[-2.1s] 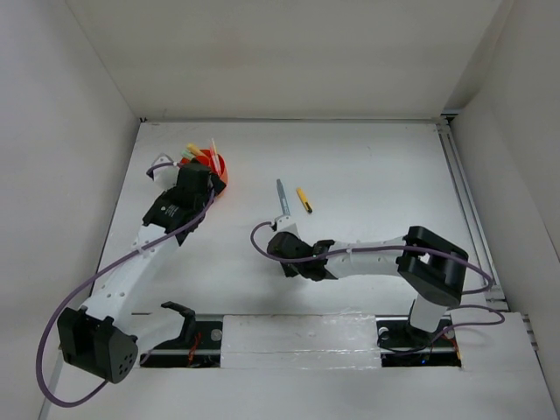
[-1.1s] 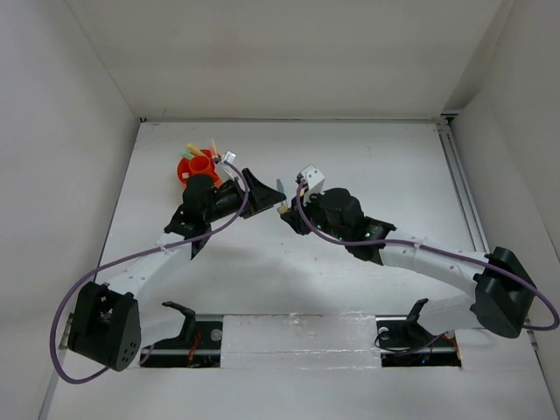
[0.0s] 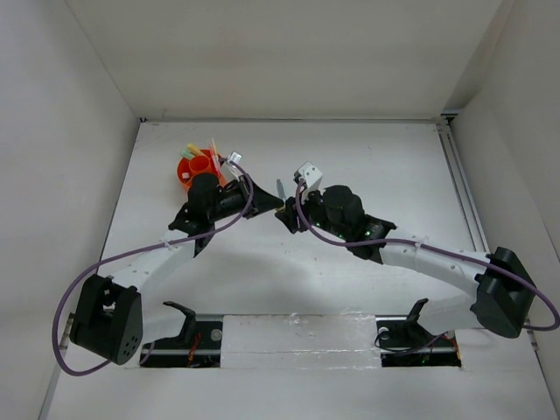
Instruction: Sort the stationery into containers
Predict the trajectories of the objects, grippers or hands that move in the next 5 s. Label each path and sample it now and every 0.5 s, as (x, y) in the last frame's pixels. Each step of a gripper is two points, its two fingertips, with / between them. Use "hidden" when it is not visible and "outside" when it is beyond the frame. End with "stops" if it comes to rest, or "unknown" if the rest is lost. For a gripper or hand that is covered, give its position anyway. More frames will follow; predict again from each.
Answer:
small beige eraser: (280, 209) (273, 194) hidden hidden hidden hidden hidden hidden hidden hidden hidden
yellow utility knife: hidden hidden (304, 199) (304, 199) (304, 199) (304, 199) (304, 199) (304, 199) (304, 199) (298, 194) (288, 186)
robot's left gripper: (280, 201)/(282, 200) (245, 170)/(247, 168) (207, 179)/(208, 177) (197, 178)/(199, 175) (198, 181)/(199, 178) (197, 183)/(199, 180) (196, 188)/(199, 178) (185, 177)/(201, 147) (191, 179)/(218, 158) (195, 177)/(223, 157) (246, 186)/(266, 176)
robot's right gripper: (275, 212)/(286, 202) (279, 208)/(303, 190) (283, 207)/(308, 190) (281, 211)/(304, 193) (279, 213)/(302, 194) (278, 215)/(300, 196) (278, 216)/(301, 197) (288, 207)/(312, 195) (299, 202)/(317, 195) (310, 203)/(310, 203) (296, 194)/(296, 194)

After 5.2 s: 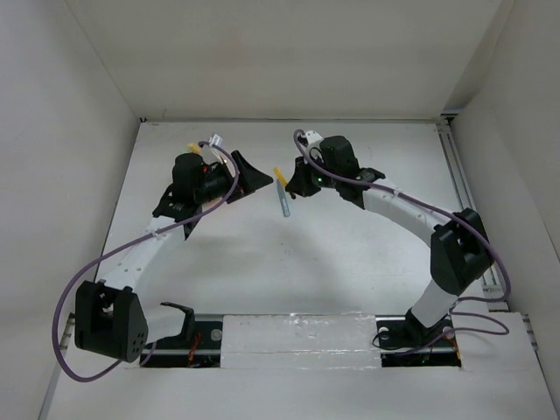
yellow utility knife: (284, 183) (274, 185) (271, 187) (256, 159) (233, 114) (212, 124) (202, 141) (194, 157) (196, 161) (197, 163) hidden
robot's left gripper: (253, 187)/(271, 178) (257, 178)/(272, 175) (262, 173)/(271, 171) (271, 173)/(271, 173) (228, 102)/(229, 101) (173, 133)/(174, 132) (187, 140)/(188, 140) (184, 143)/(191, 140) (173, 140)/(202, 124) (169, 137)/(200, 119) (188, 147)/(217, 132)
robot's right gripper: (287, 188)/(288, 188) (276, 190)/(276, 190) (271, 191)/(271, 191) (271, 190)/(271, 190) (290, 182)/(311, 171) (296, 195)/(318, 183) (293, 199)/(316, 186) (294, 198)/(317, 186) (280, 199)/(303, 187) (279, 210)/(292, 203) (287, 209)/(290, 208)

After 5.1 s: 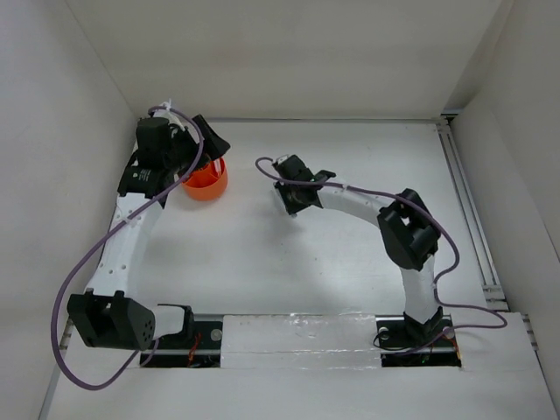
grey-blue pen-shaped cutter: (284, 199) (258, 175) (247, 170) (238, 162) (207, 135) (200, 144) (198, 153) (197, 157) (195, 161) stops
robot's left gripper: (202, 158)/(228, 144) (224, 159)/(246, 149) (225, 160)/(246, 150) (237, 156)/(239, 155) (202, 120)/(203, 120) (196, 130)/(197, 130) (189, 130)/(190, 130) (187, 137)/(190, 136) (174, 138)/(205, 131) (145, 134)/(177, 113) (153, 205)/(183, 186)
robot's right gripper: (289, 208)/(293, 207) (265, 181)/(268, 179) (250, 180)/(254, 178) (243, 175)/(246, 173) (266, 187)/(291, 176) (272, 207)/(294, 193) (273, 213)/(295, 198) (274, 210)/(296, 194) (279, 208)/(302, 192) (332, 167)/(367, 156) (375, 180)/(414, 173)

